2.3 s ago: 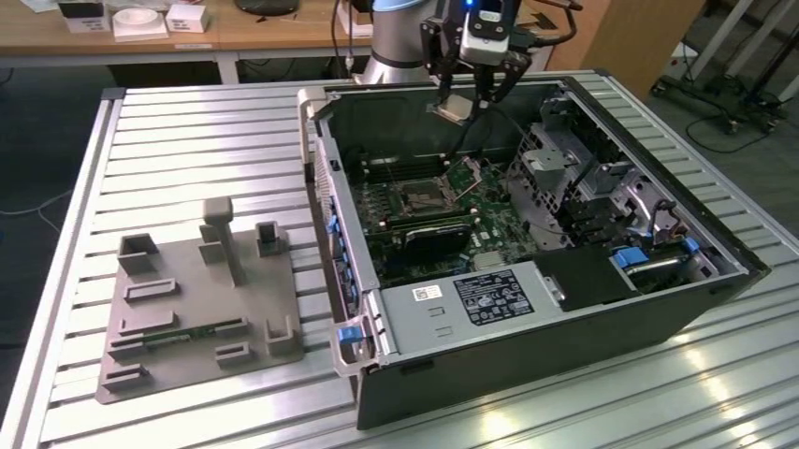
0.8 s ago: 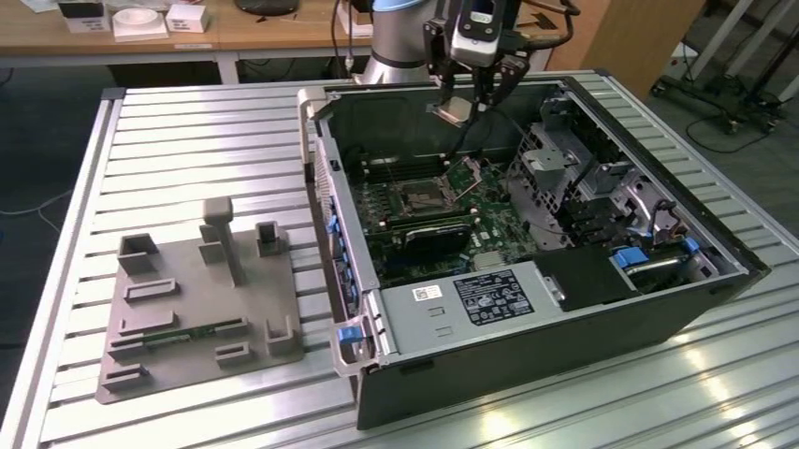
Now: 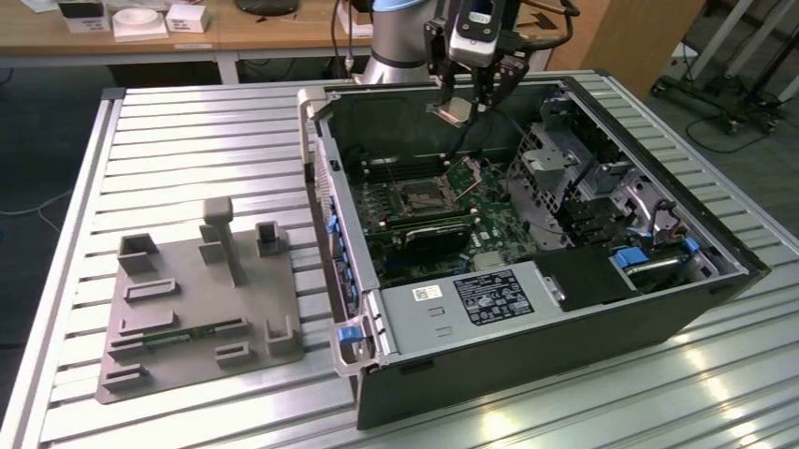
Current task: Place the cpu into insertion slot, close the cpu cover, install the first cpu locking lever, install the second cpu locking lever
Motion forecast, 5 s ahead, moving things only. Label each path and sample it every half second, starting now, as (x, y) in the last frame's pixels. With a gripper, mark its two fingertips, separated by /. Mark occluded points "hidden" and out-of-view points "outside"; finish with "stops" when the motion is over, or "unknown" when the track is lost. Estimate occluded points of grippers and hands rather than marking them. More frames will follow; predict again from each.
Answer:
cpu chip: (456, 112) (455, 114) (454, 115) (453, 117) (452, 118) (450, 120) (448, 122) (446, 124) stops
gripper: (473, 128)/(448, 112) (473, 128)/(448, 112) (472, 128)/(448, 112) (471, 132)/(447, 116) (469, 137)/(447, 120) (467, 140)/(446, 122) (464, 142)/(443, 124) stops

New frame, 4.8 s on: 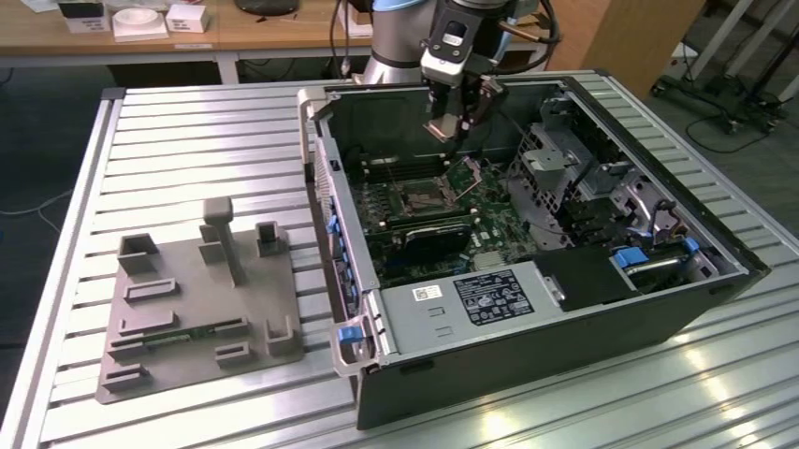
cpu chip: (444, 127) (443, 130) (441, 133) (439, 137) (438, 139) stops
gripper: (460, 145)/(440, 126) (459, 147)/(440, 129) (458, 150)/(440, 131) (454, 154)/(438, 135) (453, 157)/(437, 138) stops

